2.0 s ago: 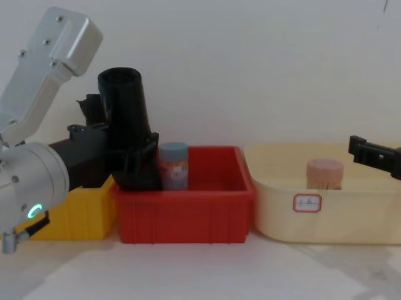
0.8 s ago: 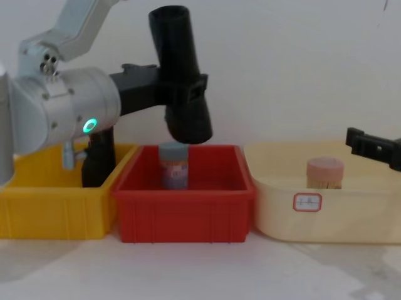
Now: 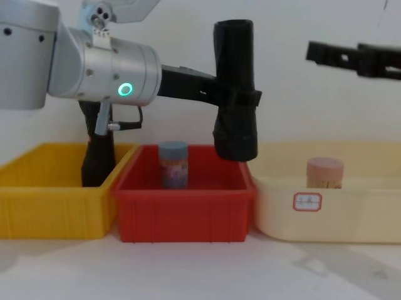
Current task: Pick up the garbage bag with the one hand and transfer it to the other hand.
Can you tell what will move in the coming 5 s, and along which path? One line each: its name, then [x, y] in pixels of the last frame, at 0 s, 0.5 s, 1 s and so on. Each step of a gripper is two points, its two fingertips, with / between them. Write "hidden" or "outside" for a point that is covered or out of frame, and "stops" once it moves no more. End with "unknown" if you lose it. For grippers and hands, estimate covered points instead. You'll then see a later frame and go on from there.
black garbage bag roll: [236, 91] [241, 84] [251, 80] [261, 88] [267, 82] [275, 78] [284, 78] [287, 77] [289, 77] stops
robot's left gripper: [236, 92]/[256, 101] [241, 85]/[260, 96] [250, 81]/[270, 92] [260, 89]/[280, 101] [265, 82]/[285, 94] [273, 80]/[294, 91] [284, 80]/[306, 91] [288, 79]/[310, 90] stops
robot's right gripper: [308, 42]/[354, 42] [287, 9]/[331, 16] [274, 2]/[316, 13] [263, 1]/[304, 13] [253, 8]/[292, 20] [247, 13]/[286, 24] [241, 13]/[281, 23] [240, 14]/[273, 21] [241, 15]/[270, 20] stops

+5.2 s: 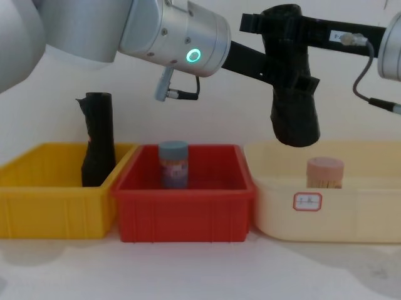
black garbage bag roll: [291, 76] [290, 76] [289, 76] [295, 65] [301, 63] [307, 62] [303, 62] [299, 62] [299, 63] [294, 93] [289, 148]
robot's left gripper: [291, 78]/[313, 90] [291, 78]/[313, 90] [290, 79]/[312, 90] [297, 72]/[318, 84] [313, 67]/[334, 78] [315, 68]/[336, 80] [303, 64]/[323, 77] [298, 58]/[318, 71] [297, 56]/[317, 69] [296, 55]/[316, 68] [288, 47]/[325, 72]
robot's right gripper: [242, 15]/[268, 20] [242, 15]/[268, 20] [242, 14]/[268, 19] outside/[272, 1] outside outside outside [281, 3]/[307, 2] [277, 6]/[303, 7] [280, 7]/[305, 8] [274, 9]/[314, 10]

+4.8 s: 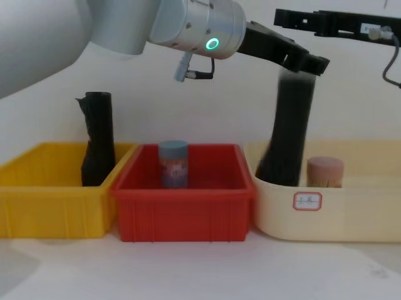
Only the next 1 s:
black garbage bag roll: [288, 137] [292, 163] [284, 163]

